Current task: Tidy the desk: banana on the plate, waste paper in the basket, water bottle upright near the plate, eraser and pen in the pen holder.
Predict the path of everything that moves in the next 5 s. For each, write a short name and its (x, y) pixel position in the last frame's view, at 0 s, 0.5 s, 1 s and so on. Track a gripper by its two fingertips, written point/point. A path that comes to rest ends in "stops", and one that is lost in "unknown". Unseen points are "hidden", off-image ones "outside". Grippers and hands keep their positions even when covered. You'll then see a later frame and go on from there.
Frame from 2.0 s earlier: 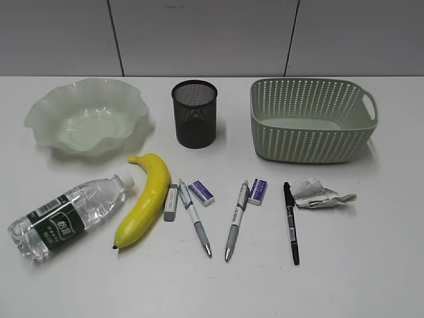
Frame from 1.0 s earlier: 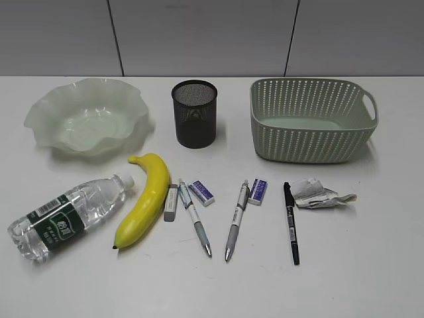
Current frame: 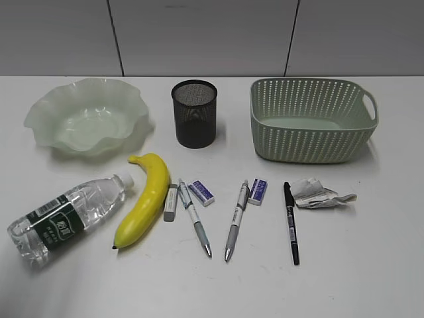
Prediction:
yellow banana: (147, 201) (147, 201) (147, 201) (147, 201) (148, 200) (153, 186) (115, 109) (65, 73) (83, 102) (102, 113) (103, 114)
robot's left gripper: outside (61, 197)/(76, 199) (121, 200)/(145, 208) (132, 202)/(155, 211) (136, 217)/(151, 223) (142, 208)/(157, 214) (137, 134)/(155, 137) (63, 95)/(81, 93) (78, 103)/(99, 99) (76, 95)/(99, 91) outside

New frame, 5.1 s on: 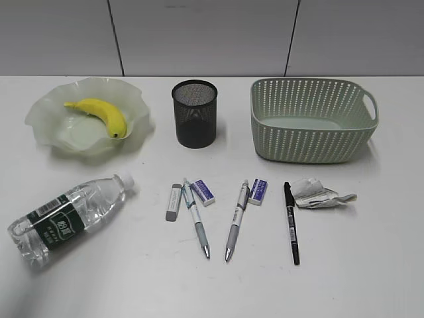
crumpled waste paper: (319, 195) (319, 195) (319, 195) (319, 195) (319, 195) (320, 197) (327, 191) (319, 69) (284, 111) (272, 124) (272, 124)
robot's right gripper: outside outside outside outside (355, 201)/(379, 176) (319, 215)/(335, 197) (341, 208)/(341, 208) (324, 79)/(326, 78) (293, 94)/(325, 80) (398, 125)/outside outside

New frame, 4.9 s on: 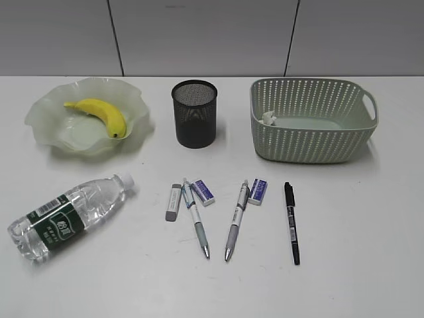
water bottle with green label: (68, 216) (68, 216) (68, 216) (68, 216) (68, 216) (68, 216) (73, 206) (74, 174) (41, 167) (51, 173) (51, 174)
robot's left gripper: outside outside outside (50, 179)/(76, 200) (78, 180)/(102, 200) (86, 193)/(109, 212) (91, 196)/(112, 211) (74, 146)/(100, 159) (29, 140)/(62, 149) (41, 157)/(74, 162) (39, 155)/(75, 159)

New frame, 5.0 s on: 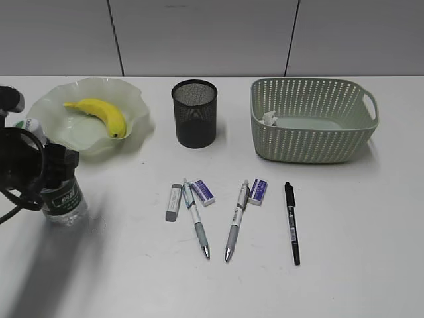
black marker pen: (291, 223) (291, 223) (291, 223) (291, 223) (291, 223) (291, 223) (291, 223) (291, 223) (291, 223) (293, 223) (297, 210)
robot's left gripper: (39, 155)/(76, 159) (29, 135)/(68, 139) outside/(30, 113) outside outside stops
robot's right gripper: outside outside outside outside outside (258, 36)/outside (354, 159)/(389, 154) (289, 210)/(323, 211) (276, 221)/(306, 222) (284, 214)/(301, 215) (295, 216)/(301, 216)

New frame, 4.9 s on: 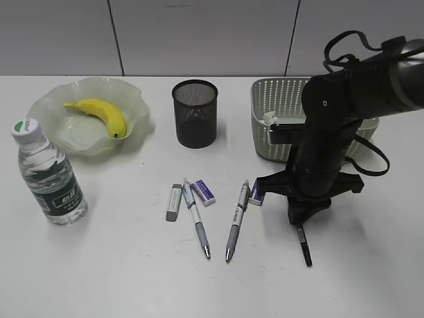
black marker pen: (299, 225) (285, 128) (250, 15) (206, 33) (197, 62) (189, 91) (185, 101) stops
robot's left gripper: outside outside outside outside outside outside outside outside outside outside (26, 183)/(48, 184)
robot's right gripper: (294, 218)/(300, 218) (281, 130)/(287, 130) (247, 3)/(253, 2) (198, 32)/(203, 30) (189, 68)/(194, 66) (190, 69)/(211, 60) (264, 66)/(291, 57) outside outside stops

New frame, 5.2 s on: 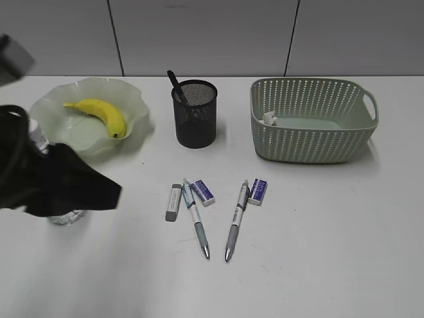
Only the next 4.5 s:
white pen with grey grip: (237, 221) (237, 221) (237, 221) (237, 219) (242, 176) (246, 133) (225, 90) (204, 48) (192, 65) (192, 98)
purple and white eraser: (258, 191) (258, 191) (258, 191) hidden hidden (274, 195) stops
robot's left gripper: (81, 193)/(103, 195) (220, 210)/(245, 214) (225, 195)/(249, 203) (228, 209)/(249, 217) (233, 215)/(238, 217) (246, 131)/(252, 132) (222, 39)/(228, 39) (202, 37)/(207, 36) (193, 71)/(198, 70) (183, 52)/(205, 50)

